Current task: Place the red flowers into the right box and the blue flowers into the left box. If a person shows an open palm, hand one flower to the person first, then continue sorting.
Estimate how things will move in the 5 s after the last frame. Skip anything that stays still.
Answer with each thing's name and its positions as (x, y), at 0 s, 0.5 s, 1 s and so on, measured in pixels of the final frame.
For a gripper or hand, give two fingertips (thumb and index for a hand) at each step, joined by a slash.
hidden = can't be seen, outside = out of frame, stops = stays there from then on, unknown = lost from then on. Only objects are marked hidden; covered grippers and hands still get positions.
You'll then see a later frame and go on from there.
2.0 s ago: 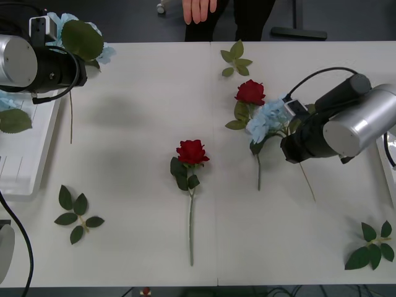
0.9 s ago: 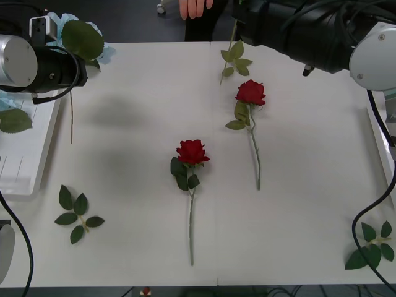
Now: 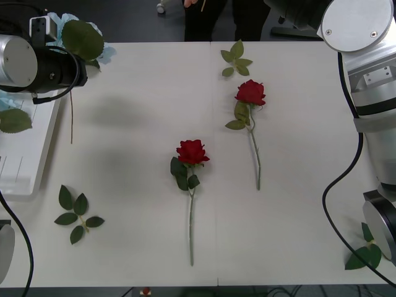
blue flower: (77, 59) (77, 59) (77, 59) (77, 59) (46, 49) hidden hidden hidden hidden hidden hidden
left gripper: (75, 72)/(75, 75) (75, 72)/(75, 75) (75, 72)/(75, 75) (75, 72)/(75, 75) (40, 67)/(40, 70) outside outside outside outside (71, 110)/(73, 116) (148, 157)/(152, 163)
right gripper: outside outside outside outside (226, 14)/(223, 19) (273, 59)/(270, 67) (289, 99)/(286, 108) (277, 117)/(273, 127) (263, 122)/(255, 131) (256, 124)/(246, 130) (256, 125)/(246, 131)

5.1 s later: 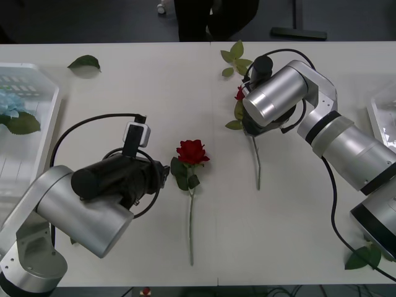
red rose with light leaves: (249, 123) (250, 122) (252, 122) (254, 121) (267, 102) (292, 78) (384, 37) hidden hidden hidden hidden
red rose with dark leaves: (190, 187) (190, 187) (190, 187) (188, 187) (174, 175) (154, 160) (132, 130) (170, 83) (221, 63) (243, 49) (244, 42)
left gripper: (163, 167)/(168, 173) (173, 177)/(188, 182) (181, 184)/(202, 189) (185, 185)/(192, 187) (172, 173)/(176, 174) (152, 156)/(156, 158) (135, 126)/(137, 129) (180, 74)/(181, 80) (230, 49)/(233, 54) (251, 27)/(255, 32) (252, 16)/(256, 22)
right gripper: (256, 125)/(246, 131) (255, 126)/(249, 130) (255, 127)/(251, 129) (257, 127)/(254, 129) (271, 107)/(268, 109) (297, 80)/(294, 82) (392, 50)/(389, 53) outside outside outside outside

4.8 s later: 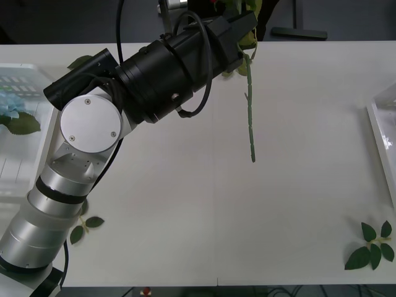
red rose with dark leaves: (244, 42) (243, 43) (243, 43) (243, 43) (243, 43) (243, 43) (243, 43) (243, 43) (243, 43) (250, 39) (259, 33)
left gripper: (252, 16)/(257, 22) (252, 17)/(256, 23) (251, 17)/(255, 23) (251, 18)/(254, 24) (251, 18)/(254, 24) (251, 18)/(254, 24) (251, 18)/(254, 24) (251, 18)/(254, 24) (251, 18)/(254, 24) (233, 20)/(240, 26) (212, 24)/(223, 28)
right gripper: outside outside outside outside (337, 116)/(332, 129) (295, 127)/(306, 136) (266, 131)/(277, 138) (242, 131)/(250, 139) (219, 132)/(222, 139) (216, 121)/(218, 128) (219, 107)/(219, 113)

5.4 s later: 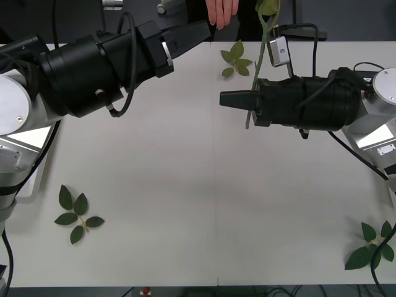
red rose with dark leaves: (266, 28) (250, 11) (228, 2) hidden hidden hidden (202, 3) hidden hidden hidden hidden
left gripper: (195, 26)/(209, 29) (185, 22)/(197, 27) (183, 22)/(194, 26) (183, 16)/(195, 27) (184, 11)/(195, 27) (184, 11)/(195, 27) (183, 11)/(195, 27) (181, 11)/(195, 27) (174, 15)/(190, 32) (145, 33)/(162, 56) (124, 47)/(139, 78)
right gripper: (220, 96)/(220, 101) (200, 56)/(197, 62) (191, 14)/(189, 21) (186, 4)/(184, 11) (184, 2)/(180, 9) (189, 0)/(179, 11) (196, 1)/(181, 18) (213, 8)/(201, 31) (232, 17)/(224, 44) (262, 32)/(256, 59) (286, 46)/(281, 72)
human hand: (243, 0)/(235, 14) (226, 0)/(219, 3) outside outside (214, 0)/(209, 8) (215, 0)/(210, 7) outside outside outside outside outside

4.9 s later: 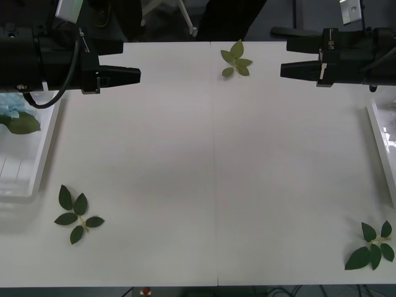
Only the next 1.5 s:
left gripper: (123, 47)/(140, 75) (127, 48)/(134, 86) (126, 49)/(132, 84) (126, 51)/(132, 87)
right gripper: (286, 45)/(281, 71) (286, 53)/(280, 80) stops

